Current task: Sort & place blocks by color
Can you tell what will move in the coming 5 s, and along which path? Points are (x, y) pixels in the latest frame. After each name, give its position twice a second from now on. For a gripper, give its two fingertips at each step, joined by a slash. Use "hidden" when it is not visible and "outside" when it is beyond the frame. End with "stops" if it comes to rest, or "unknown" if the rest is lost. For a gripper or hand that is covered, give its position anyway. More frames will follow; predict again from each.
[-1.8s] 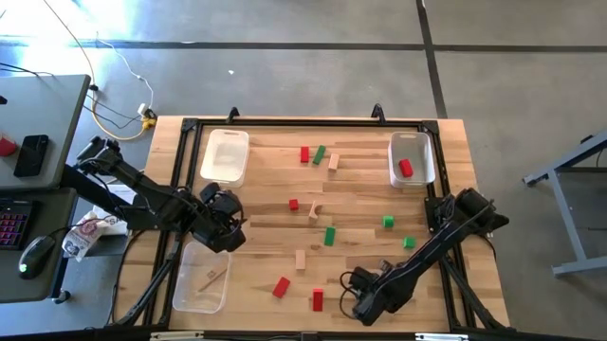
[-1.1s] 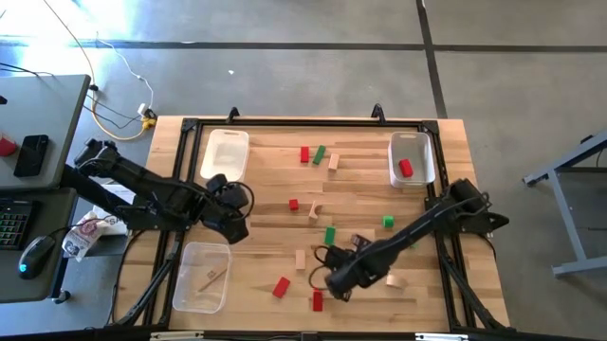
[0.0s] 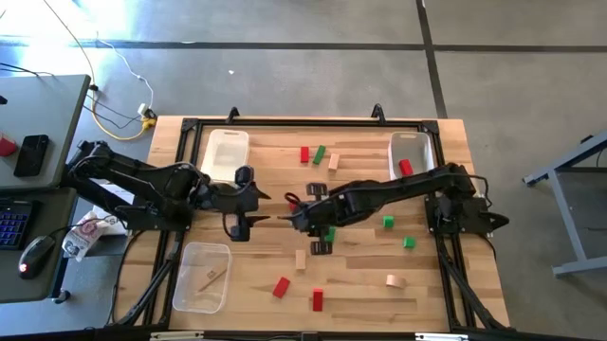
robot's left gripper: (271, 199)/(270, 216) (277, 199)/(276, 216) (281, 198)/(279, 215) (282, 194)/(282, 210) (282, 198)/(282, 204) (273, 194)/(274, 200) (251, 174)/(252, 179) (235, 152)/(238, 156) (226, 146)/(229, 149) (225, 150)/(229, 154) (224, 149)/(229, 154)
robot's right gripper: (305, 225)/(305, 219) (299, 216)/(298, 210) (291, 211)/(290, 205) (289, 205)/(289, 199) (289, 206)/(289, 199) (294, 208)/(294, 195) (304, 210)/(306, 197) (308, 207)/(309, 194) stops

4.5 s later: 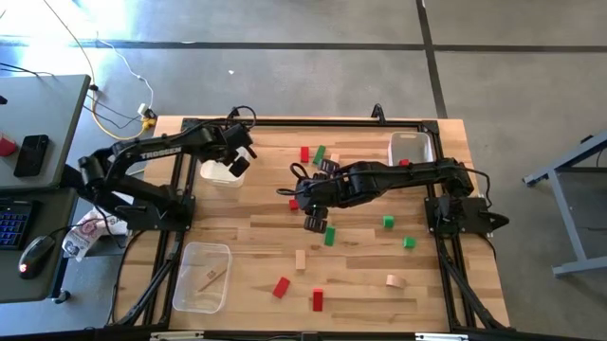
robot's left gripper: (225, 150)/(229, 154) (224, 149)/(229, 154) (223, 147)/(230, 155) (233, 149)/(240, 158) (241, 171)/(246, 180) (238, 185)/(241, 195) stops
robot's right gripper: (307, 203)/(310, 190) (307, 204)/(310, 191) (306, 200)/(309, 188) (305, 195)/(307, 182) (301, 190)/(302, 177) (296, 192)/(296, 178) (295, 205)/(293, 193) (295, 210)/(293, 197) (295, 210)/(294, 197) (293, 211)/(291, 198) (295, 209)/(295, 203)

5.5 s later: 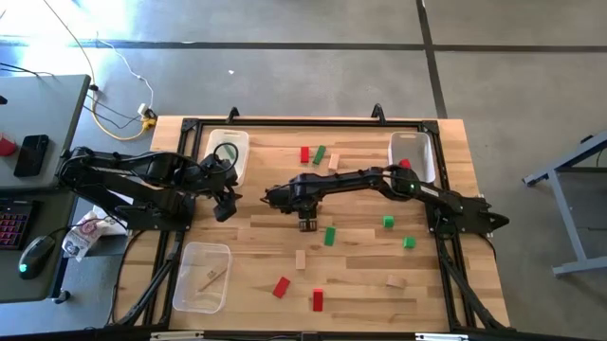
small red cube: hidden hidden (279, 224) hidden hidden hidden hidden hidden hidden hidden (414, 168)
robot's right gripper: (309, 211)/(309, 205) (315, 209)/(315, 202) (327, 199)/(327, 193) (357, 186)/(360, 181) (387, 168)/(392, 164) (402, 160)/(408, 158) (411, 165)/(418, 163) (412, 169)/(422, 166) (402, 163)/(413, 160) (386, 170)/(397, 166) (377, 201)/(387, 196)

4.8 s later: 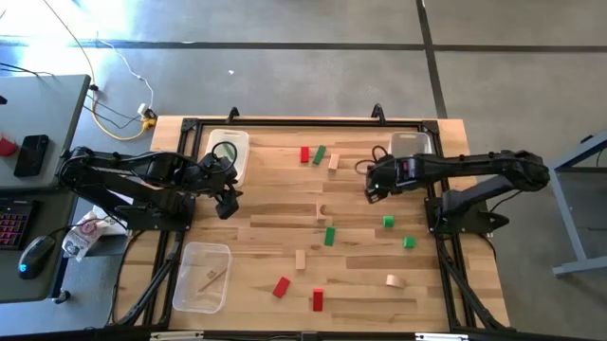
wooden cylinder block: (395, 281) (395, 281) (395, 281) (395, 281) (395, 281) (395, 281) (395, 281) hidden hidden (360, 262) (334, 245)
robot's left gripper: (238, 183)/(242, 193) (238, 183)/(242, 193) (238, 183)/(242, 193) (238, 183)/(243, 193) (239, 183)/(244, 192) (239, 183)/(244, 192) (239, 182)/(244, 191) (239, 182)/(244, 191) (239, 182)/(244, 191) (245, 180)/(250, 190) (257, 179)/(259, 190)
robot's right gripper: (378, 188)/(388, 184) (379, 219)/(388, 212) (383, 248)/(390, 240) (396, 270)/(403, 261) (402, 285)/(407, 275) (400, 288)/(404, 277) (399, 288)/(402, 277) (399, 289)/(401, 282) (390, 284)/(393, 278) (362, 268)/(364, 261) (337, 252)/(338, 246)

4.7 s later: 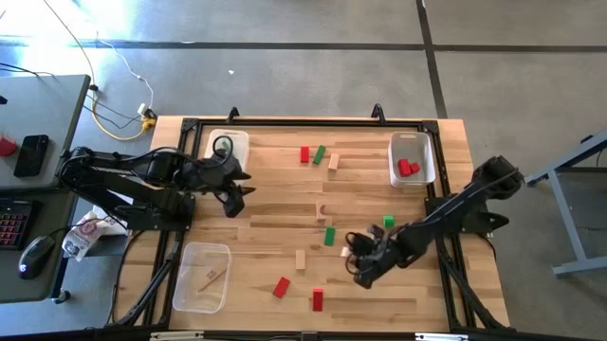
wooden cylinder block: (348, 253) (325, 240) (317, 232) (309, 224) (308, 225) (308, 226) (307, 225) (306, 224) (305, 223) (297, 224) (267, 234)
robot's left gripper: (252, 178)/(255, 189) (264, 181)/(265, 193) (284, 196)/(284, 208) (289, 211)/(287, 224) (291, 222)/(288, 235) (301, 222)/(298, 236) (306, 219)/(303, 234) (309, 214)/(307, 227) (308, 218)/(307, 226) (302, 219)/(301, 227) (275, 230)/(274, 237)
robot's right gripper: (351, 261)/(352, 255) (327, 248)/(328, 241) (312, 236)/(313, 228) (308, 231)/(308, 223) (307, 232)/(307, 224) (307, 233)/(307, 226) (307, 232)/(307, 224) (305, 229)/(305, 221) (305, 228)/(306, 220) (304, 230)/(306, 216) (305, 230)/(307, 215)

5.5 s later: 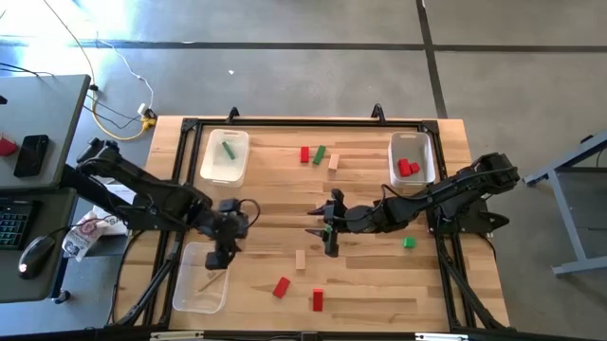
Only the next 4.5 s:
wooden cylinder block: (238, 243) hidden hidden hidden hidden hidden hidden (202, 260) stops
robot's left gripper: (242, 241)/(240, 249) (219, 252)/(218, 260) (207, 256)/(206, 264) (207, 255)/(206, 264) (206, 253)/(205, 266) (207, 253)/(206, 266) (214, 255)/(211, 268) (227, 240)/(224, 253) (241, 210)/(242, 223) (245, 200)/(247, 213)
robot's right gripper: (305, 229)/(307, 215) (305, 226)/(308, 211) (305, 226)/(308, 211) (305, 226)/(308, 211) (311, 223)/(316, 210) (319, 226)/(326, 216) (331, 234)/(338, 224) (338, 244)/(346, 235) (356, 256)/(365, 248) (368, 264)/(379, 257)

